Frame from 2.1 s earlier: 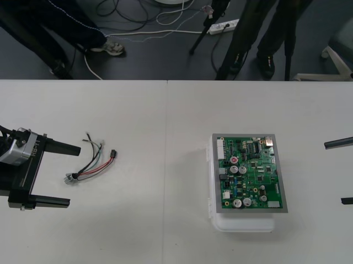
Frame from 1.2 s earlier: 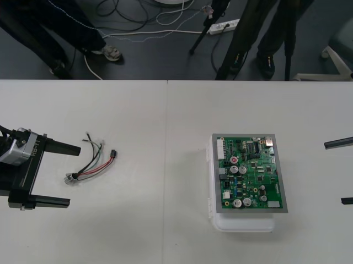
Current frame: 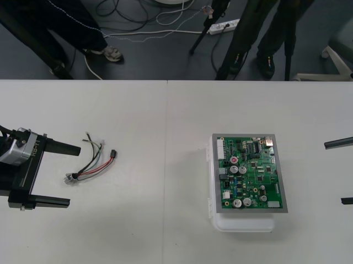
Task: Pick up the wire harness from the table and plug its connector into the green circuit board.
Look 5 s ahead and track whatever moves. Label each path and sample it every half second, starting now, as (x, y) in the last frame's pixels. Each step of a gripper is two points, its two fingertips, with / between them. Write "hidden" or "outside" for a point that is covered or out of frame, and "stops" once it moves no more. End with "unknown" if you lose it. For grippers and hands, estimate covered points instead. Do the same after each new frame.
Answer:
robot's left gripper: (65, 203)/(76, 157) (65, 203)/(76, 157) (65, 208)/(76, 163) (60, 204)/(70, 161) (54, 199)/(55, 164) (50, 191)/(47, 158) (54, 189)/(48, 160) (59, 191)/(51, 163) (70, 199)/(61, 172) (72, 193)/(63, 167) (73, 193)/(63, 167)
robot's right gripper: (339, 195)/(325, 147) (339, 195)/(325, 147) (339, 195)/(325, 148) (338, 204)/(323, 157) (329, 201)/(318, 153) (333, 200)/(324, 154) (333, 187)/(327, 143) (322, 186)/(314, 142) (312, 196)/(302, 148) (308, 201)/(298, 151) (312, 203)/(301, 153)

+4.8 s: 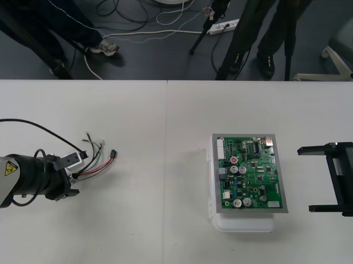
multicolored wire harness: (92, 162) (92, 162) (92, 162) (92, 162) (92, 162) (93, 162) (97, 161) (102, 156) (107, 157) (115, 169) (129, 179)
robot's left gripper: (72, 193)/(62, 167) (73, 193)/(63, 167) (76, 194)/(65, 169) (76, 193)/(66, 169) (73, 185)/(69, 176) (74, 185)/(70, 176) (80, 184)/(76, 175) (83, 176)/(79, 167) (90, 178)/(88, 168) (89, 195)/(90, 183) (102, 213)/(106, 201)

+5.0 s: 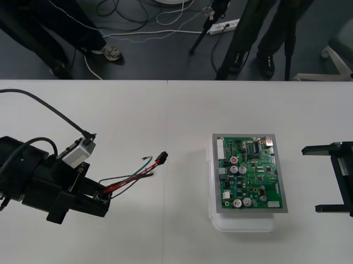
multicolored wire harness: (129, 179) (153, 176) (174, 170) (186, 163) (191, 163) (194, 162) (193, 160) stops
robot's left gripper: (102, 213)/(106, 201) (124, 221)/(129, 207) (148, 216)/(155, 201) (159, 216)/(168, 200) (160, 217)/(170, 203) (162, 220)/(173, 205) (160, 220)/(172, 205) stops
robot's right gripper: (316, 202)/(304, 152) (316, 201)/(304, 151) (316, 201)/(304, 151) (319, 199)/(307, 148) (322, 196)/(303, 144) (321, 193)/(292, 140) (305, 158)/(282, 112) (292, 150)/(259, 109) (279, 137)/(240, 99) (267, 141)/(221, 105) (266, 144)/(215, 105)

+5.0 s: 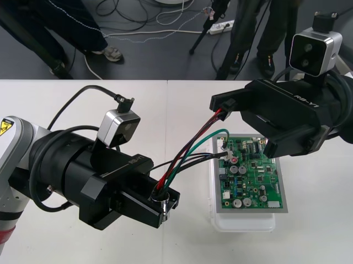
multicolored wire harness: (191, 161) (191, 161) (191, 160) (191, 160) (192, 161) (194, 162) (198, 157) (204, 152) (240, 156) (253, 146) (248, 132)
robot's left gripper: (158, 221)/(171, 208) (157, 221)/(170, 208) (157, 221)/(170, 208) (157, 221)/(170, 208) (157, 221)/(170, 208) (157, 221)/(170, 208) (141, 236)/(180, 198) (141, 232)/(178, 194) (128, 189)/(155, 156) (127, 178)/(147, 147) (131, 159)/(143, 126)
robot's right gripper: (266, 144)/(215, 105) (262, 141)/(205, 100) (275, 120)/(210, 83) (283, 134)/(212, 94) (243, 124)/(223, 111) (236, 119)/(228, 115) (236, 119)/(229, 114) (246, 116)/(238, 111) (281, 125)/(273, 120) (290, 118)/(284, 113) (269, 115)/(267, 110)

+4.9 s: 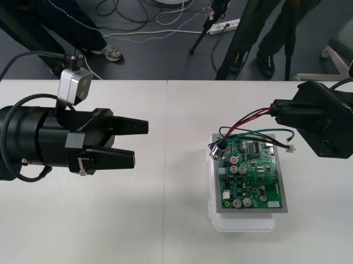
multicolored wire harness: (250, 133) (239, 130) (227, 134) (216, 138) (206, 147) (201, 153) (198, 154) (196, 154) stops
robot's left gripper: (132, 161)/(145, 131) (129, 152)/(138, 113) (147, 151)/(154, 102) (153, 149)/(158, 100) (158, 151)/(163, 98) (167, 163)/(174, 110) (173, 169)/(180, 115) (177, 171)/(182, 121) (176, 171)/(182, 121) (179, 172)/(185, 120) (183, 172)/(188, 120)
robot's right gripper: (277, 112)/(273, 107) (253, 116)/(252, 111) (236, 117)/(236, 111) (226, 121)/(226, 115) (213, 133)/(213, 127) (207, 140)/(208, 134) (203, 144)/(204, 137) stops

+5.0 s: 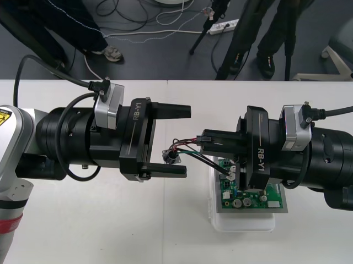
multicolored wire harness: (195, 154) (195, 154) (195, 154) (195, 154) (195, 157) (195, 158) (195, 157) (193, 157) (185, 160) (175, 164) (162, 172)
robot's left gripper: (183, 172)/(188, 120) (183, 175)/(189, 124) (186, 174)/(192, 122) (187, 165)/(191, 129) (189, 146)/(189, 145) (189, 146)/(189, 145) (189, 146)/(189, 145) (187, 144)/(187, 143) (175, 146)/(175, 146) (164, 158)/(164, 157) (150, 169)/(150, 168)
robot's right gripper: (201, 142)/(202, 136) (201, 142)/(202, 136) (201, 142)/(202, 136) (201, 142)/(202, 136) (201, 143)/(202, 136) (201, 143)/(202, 136) (199, 164)/(203, 117) (199, 170)/(203, 112) (209, 171)/(212, 111) (250, 178)/(247, 123) (293, 194)/(288, 150)

